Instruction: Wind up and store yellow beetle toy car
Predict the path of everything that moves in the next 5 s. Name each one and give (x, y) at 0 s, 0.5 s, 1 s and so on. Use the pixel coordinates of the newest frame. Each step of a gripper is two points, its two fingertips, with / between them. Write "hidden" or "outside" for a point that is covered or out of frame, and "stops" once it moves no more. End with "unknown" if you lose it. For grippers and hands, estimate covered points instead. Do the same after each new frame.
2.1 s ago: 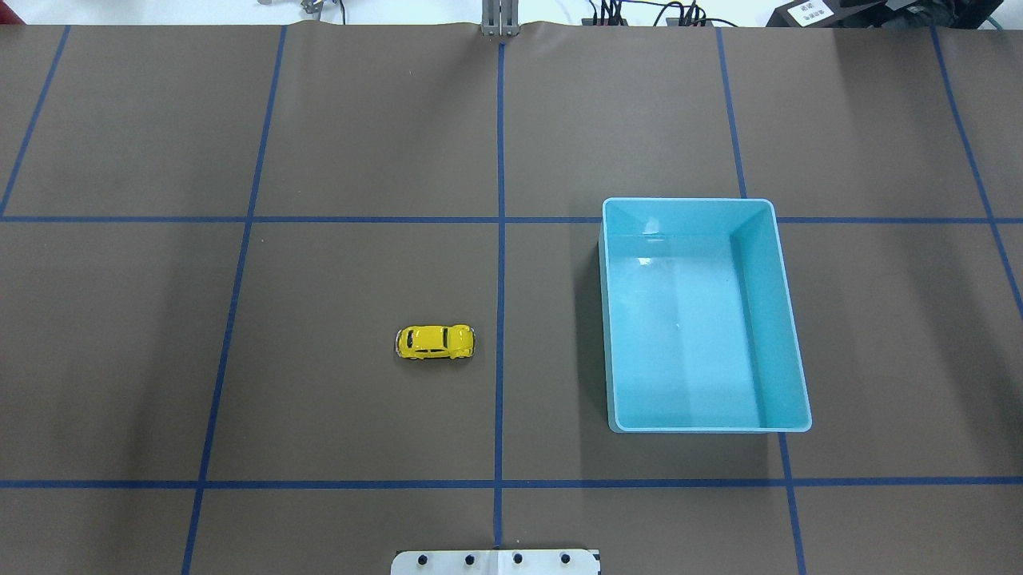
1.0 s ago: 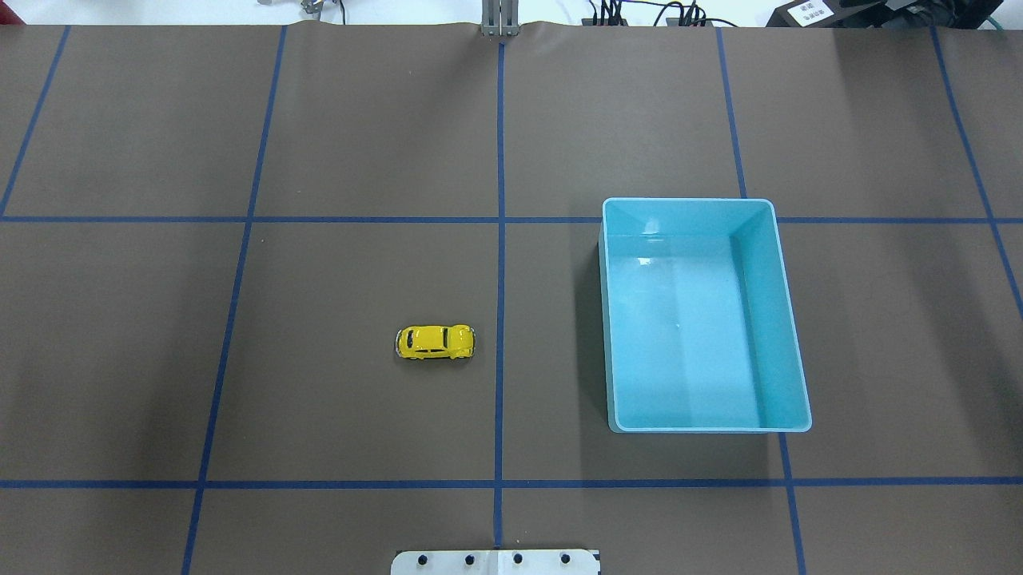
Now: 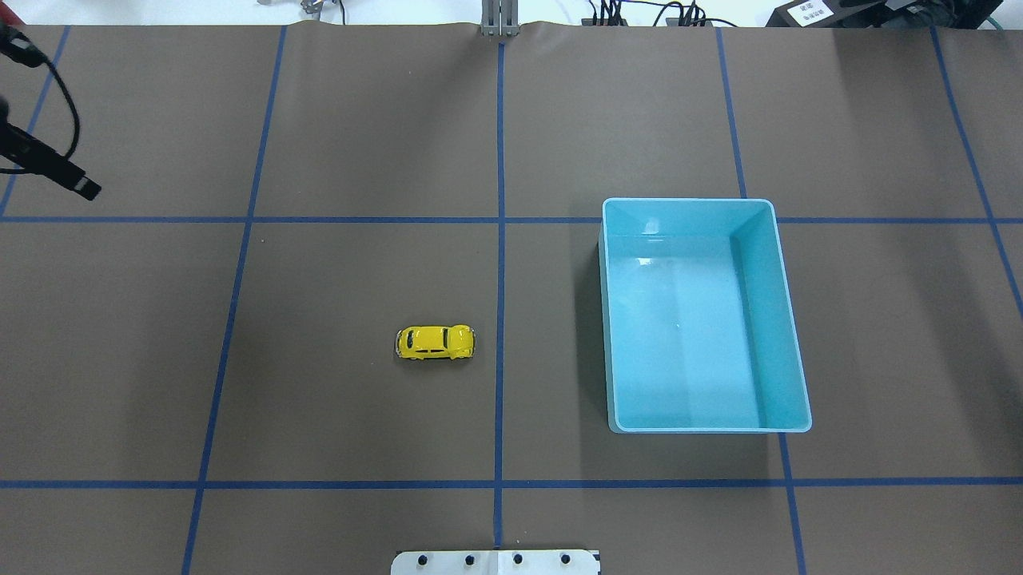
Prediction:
robot's left gripper: (54, 168)/(98, 194) (181, 169)/(218, 205) (289, 195)/(320, 240) (372, 243)/(392, 298) (439, 274)/(441, 334) (464, 314)/(465, 372) (461, 317)/(463, 375) (463, 310)/(465, 368) (463, 311)/(464, 367) (461, 318)/(462, 361) (458, 311)/(459, 343)

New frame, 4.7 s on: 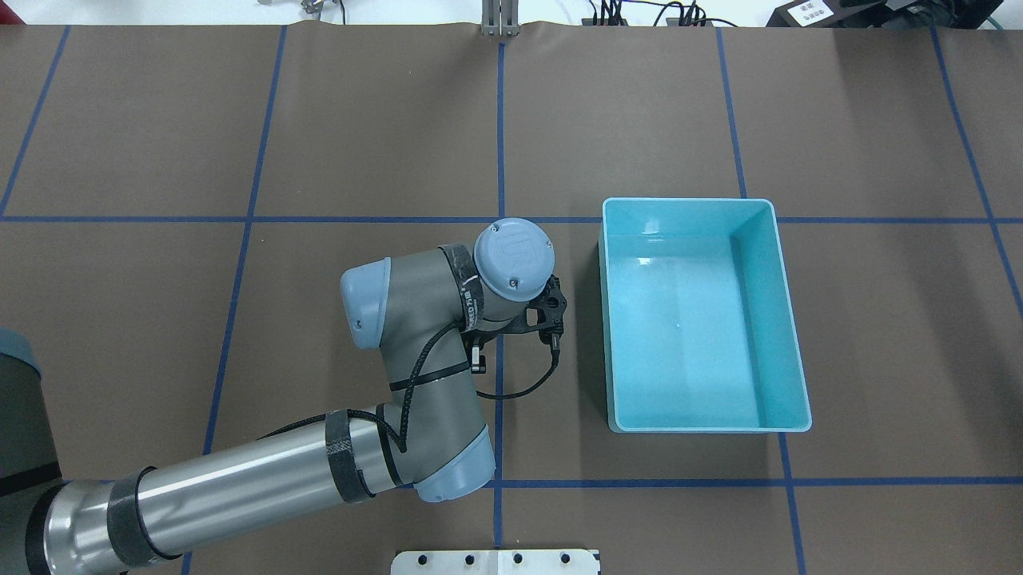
yellow beetle toy car: hidden hidden hidden (232, 228) (227, 227) (237, 226) (243, 230) (249, 234) (254, 239) stops
robot's left gripper: (462, 324)/(463, 355) (433, 282)/(435, 313) (344, 240)/(342, 272) (263, 213)/(255, 245) (256, 214)/(249, 244) (266, 212)/(261, 241) (274, 213)/(268, 242) (279, 216)/(273, 244) (282, 227)/(276, 255) stops

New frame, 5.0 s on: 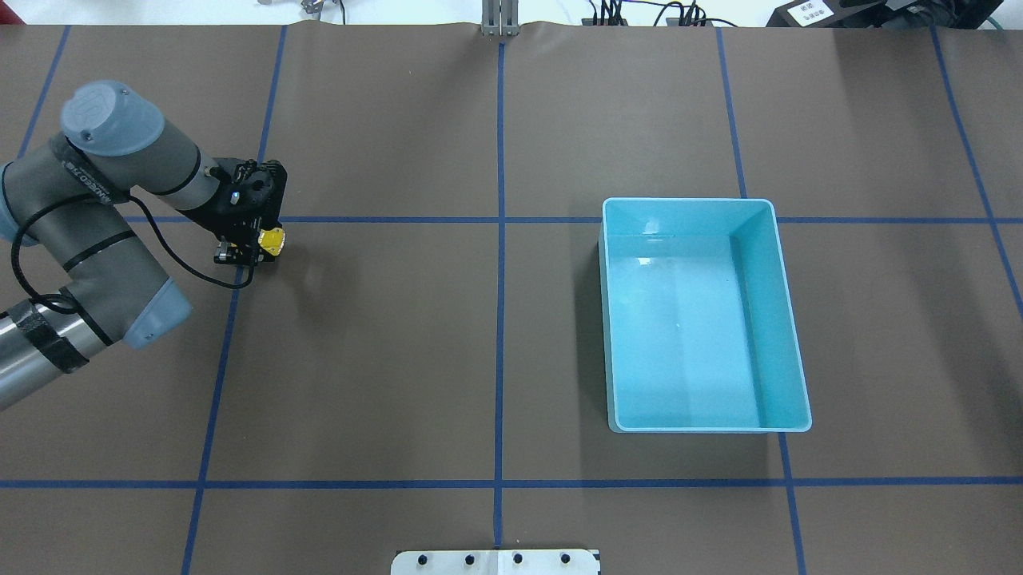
yellow beetle toy car: (251, 243) (240, 248) (230, 253) (221, 260) (211, 264) (201, 267) (191, 270) (182, 273) (177, 275) (172, 276) (167, 277)
robot's left gripper: (279, 231)/(272, 259) (270, 236)/(264, 264) (259, 240)/(253, 268) (250, 247)/(243, 275) (242, 252)/(235, 280) (232, 255)/(224, 283) (222, 260)/(214, 288) (214, 262)/(206, 290) (207, 265)/(199, 293) (202, 266)/(194, 295) (197, 266)/(188, 294)

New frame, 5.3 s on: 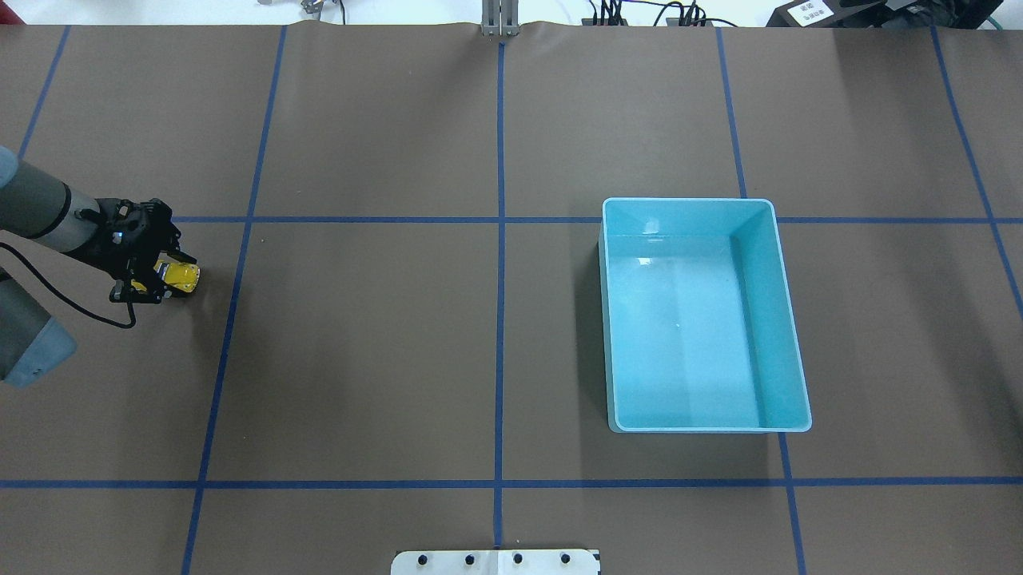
yellow beetle toy car: (165, 278) (180, 280) (317, 296) (464, 316) (547, 329) stops
robot's left gripper: (195, 266)/(186, 295) (192, 266)/(182, 296) (188, 251)/(171, 304) (170, 238)/(155, 291) (85, 203)/(90, 253) outside/(11, 195) outside outside outside outside outside
robot's right gripper: outside outside outside outside outside outside (1007, 137)/outside (814, 168)/(879, 139) (635, 280)/(675, 223) (574, 311)/(583, 247) (548, 346)/(552, 284)

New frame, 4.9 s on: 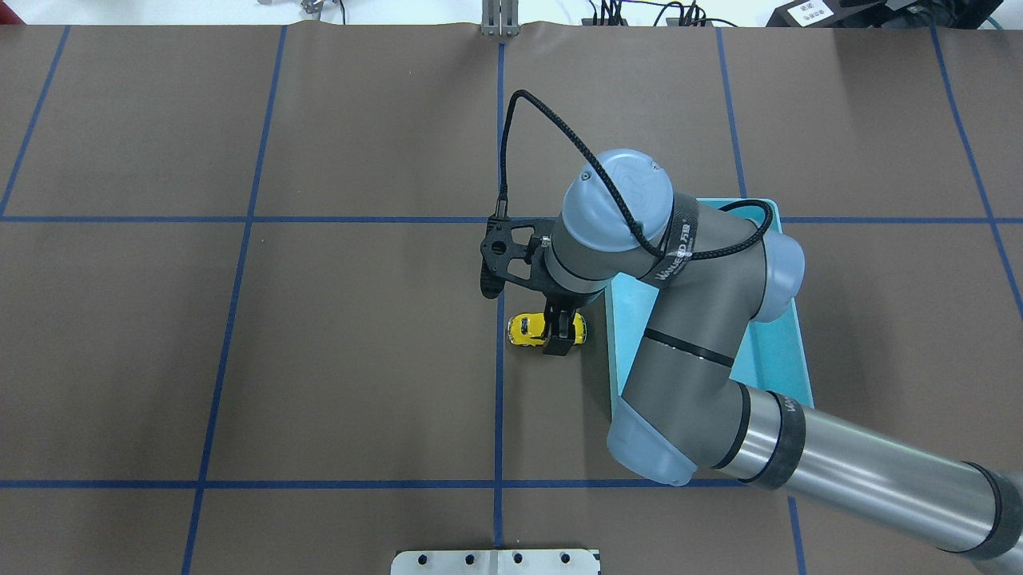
yellow beetle toy car: (547, 329) (547, 329) (547, 329) (547, 329) (544, 328) (513, 315) (587, 250) (664, 243) (703, 269) (690, 294) (680, 309)
robot's right gripper: (551, 336)/(555, 274) (549, 352)/(552, 291) (548, 344)/(548, 285) (548, 349)/(548, 292) (544, 356)/(544, 313) (510, 327)/(511, 297) (551, 253)/(555, 220) (686, 268)/(683, 233) (704, 283)/(700, 253) (695, 307)/(691, 279) (684, 318)/(676, 259)

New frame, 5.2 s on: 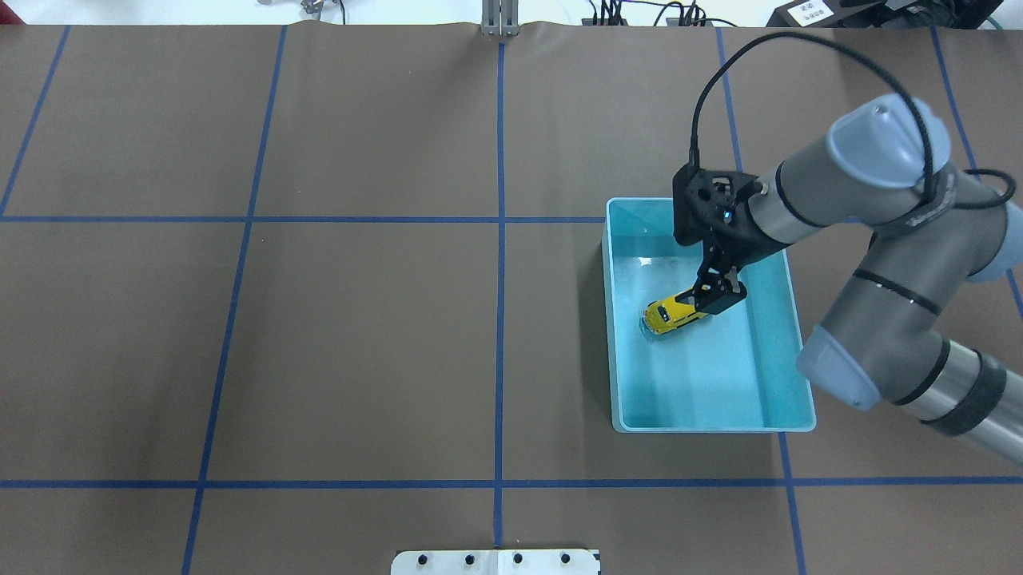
robot's right gripper: (682, 300)/(680, 239) (770, 170)/(809, 124) (953, 141)/(1013, 116) (1021, 174)/outside outside outside outside outside stops

